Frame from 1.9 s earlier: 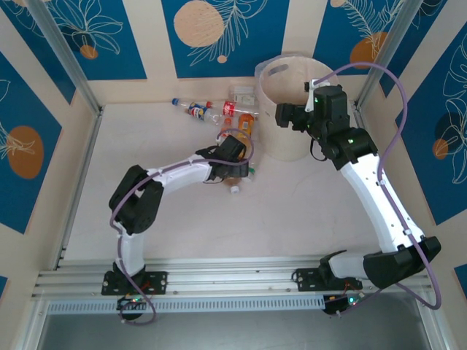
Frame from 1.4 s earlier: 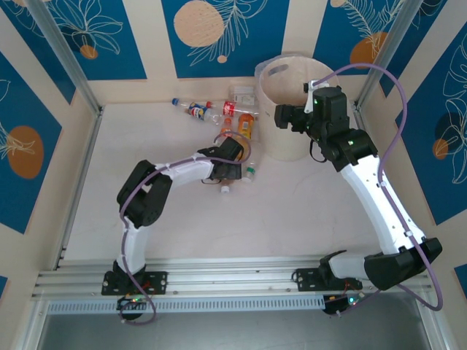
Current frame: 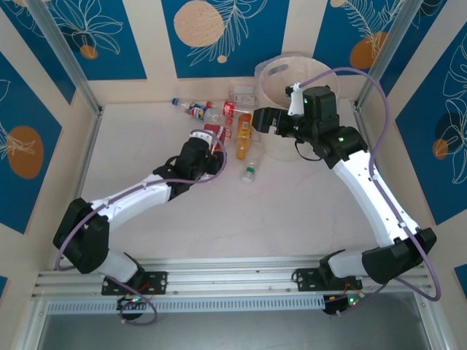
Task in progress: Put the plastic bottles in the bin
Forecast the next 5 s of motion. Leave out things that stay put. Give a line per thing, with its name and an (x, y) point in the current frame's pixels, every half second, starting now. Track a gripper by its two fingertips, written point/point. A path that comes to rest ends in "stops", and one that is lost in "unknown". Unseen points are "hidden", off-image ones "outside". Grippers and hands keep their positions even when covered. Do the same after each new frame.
amber tea bottle with red label: (211, 149) (218, 141) (225, 133) (227, 127) (233, 114) (280, 66) (287, 74) (289, 90) (286, 96) (291, 98) (292, 98)
robot's left gripper: (205, 152)/(221, 154) (215, 144)/(230, 149) (219, 141)/(233, 147) (217, 139)/(236, 147) (210, 132)/(233, 143) (205, 138)/(228, 147) (199, 138)/(224, 146) (197, 140)/(222, 146) (196, 142)/(221, 147) (200, 141)/(225, 146) (212, 150)/(236, 155)
robot's right gripper: (255, 117)/(279, 119) (229, 121)/(248, 126) (216, 125)/(234, 129) (217, 125)/(229, 128) (228, 99)/(242, 99) (275, 52)/(295, 52) (282, 60)/(300, 61) (284, 76)/(299, 80) (278, 83)/(292, 87) (280, 88)/(301, 94) (281, 67)/(308, 73)

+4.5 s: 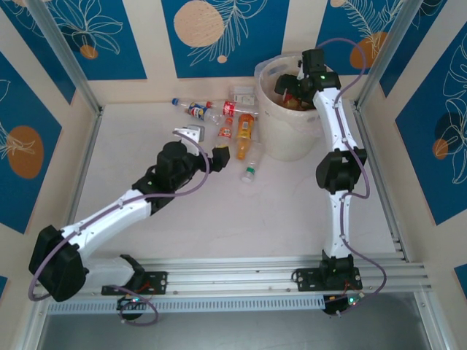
clear bottle with green label: (252, 160) (252, 160) (252, 160) (252, 160) (248, 158) (242, 156) (235, 154) (235, 149) (237, 145) (238, 140) (263, 106)
robot's left gripper: (200, 141)/(225, 146) (212, 150)/(236, 155) (229, 167)/(249, 173) (239, 171)/(257, 179) (240, 173)/(255, 179) (240, 176)/(248, 180) (226, 171)/(235, 175) (225, 160)/(235, 165) (230, 159)/(239, 164) (226, 153)/(247, 164) (221, 149)/(245, 162)
robot's right gripper: (280, 88)/(301, 94) (281, 68)/(308, 73) (282, 79)/(310, 83) (284, 98)/(313, 102) (287, 104)/(315, 110) (283, 110)/(311, 117) (271, 117)/(295, 125) (245, 128)/(265, 134) (230, 132)/(244, 137) (228, 136)/(237, 138) (259, 81)/(270, 83)

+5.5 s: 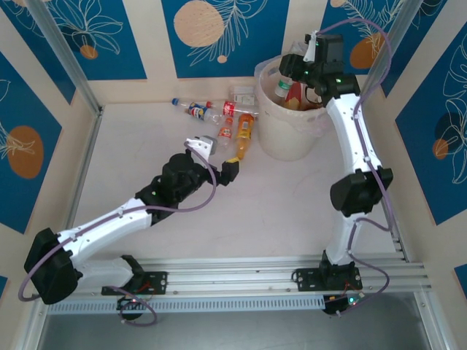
clear bottle with green label: (289, 72) (294, 89) (305, 98) (304, 98) (303, 101) (303, 101) (303, 101) hidden hidden hidden hidden
robot's left gripper: (211, 148)/(236, 159) (205, 151)/(231, 161) (203, 151)/(229, 160) (200, 149)/(227, 156) (196, 146)/(221, 147) (206, 138)/(228, 139) (213, 139)/(233, 141) (211, 142)/(229, 143) (215, 143)/(229, 144) (214, 147)/(228, 148) (208, 138)/(223, 140)
robot's right gripper: (284, 63)/(296, 66) (288, 80)/(301, 82) (295, 88)/(316, 91) (293, 77)/(319, 80) (289, 65)/(318, 67) (283, 83)/(313, 84) (281, 83)/(312, 84) (276, 87)/(307, 86) (273, 89)/(304, 87) (272, 92)/(302, 90) (267, 100)/(296, 100)

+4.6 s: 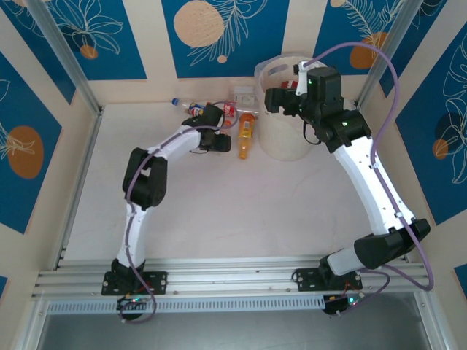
clear bottle with orange label and cap: (223, 137) (224, 130) (226, 123) (231, 121) (233, 121) (241, 107) (281, 82) (292, 79) (288, 87) (282, 96) (278, 96)
robot's left gripper: (213, 146)/(227, 147) (209, 136)/(223, 138) (216, 132)/(229, 136) (225, 131)/(238, 136) (226, 131)/(240, 137) (219, 127)/(241, 135) (215, 127)/(238, 134) (211, 129)/(235, 135) (209, 130)/(233, 136) (207, 132)/(231, 138) (204, 129)/(230, 132)
robot's right gripper: (271, 93)/(302, 91) (264, 100)/(293, 101) (244, 99)/(262, 104) (230, 99)/(242, 103) (234, 100)/(239, 101) (245, 85)/(250, 86) (293, 59)/(299, 62) (312, 51)/(318, 55) (283, 67)/(288, 70) (285, 82)/(295, 86) (290, 65)/(310, 73)

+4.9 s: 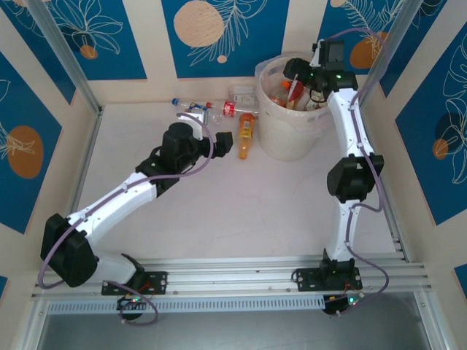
orange juice bottle: (246, 135) (246, 135) (246, 135) (246, 135) (246, 135) (246, 134) (236, 128) (226, 123) (227, 118) (235, 114) (244, 110)
robot's left gripper: (204, 131)/(229, 134) (214, 136)/(239, 139) (228, 156)/(246, 157) (237, 158)/(254, 159) (238, 158)/(253, 159) (241, 157)/(249, 157) (234, 159)/(240, 159) (218, 151)/(225, 152) (216, 140)/(223, 141) (232, 139)/(238, 141) (238, 142)/(244, 144)
robot's right gripper: (289, 69)/(307, 77) (287, 69)/(314, 75) (297, 87)/(326, 92) (293, 93)/(323, 97) (294, 92)/(324, 95) (293, 93)/(323, 96) (292, 94)/(322, 97) (288, 97)/(316, 100) (266, 102)/(288, 107) (239, 100)/(258, 105) (234, 94)/(250, 100)

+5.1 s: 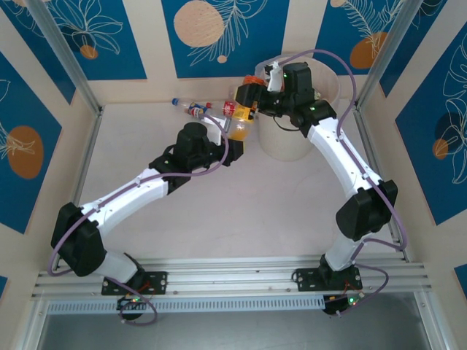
orange juice bottle: (245, 109) (253, 100) (281, 82) (297, 70) (297, 70) (292, 83) (290, 91) (293, 93) (295, 96) (298, 98) (299, 100)
robot's left gripper: (238, 142)/(244, 144) (232, 137)/(253, 144) (225, 130)/(247, 138) (217, 134)/(241, 141) (210, 135)/(236, 142) (209, 136)/(235, 142) (206, 136)/(232, 142) stops
robot's right gripper: (235, 95)/(249, 100) (241, 93)/(251, 97) (278, 65)/(288, 71) (305, 48)/(316, 56) (298, 57)/(308, 64) (292, 68)/(303, 78) (289, 68)/(305, 82) (300, 66)/(318, 76) (301, 70)/(315, 75) (311, 80)/(322, 84) (310, 84)/(322, 87)

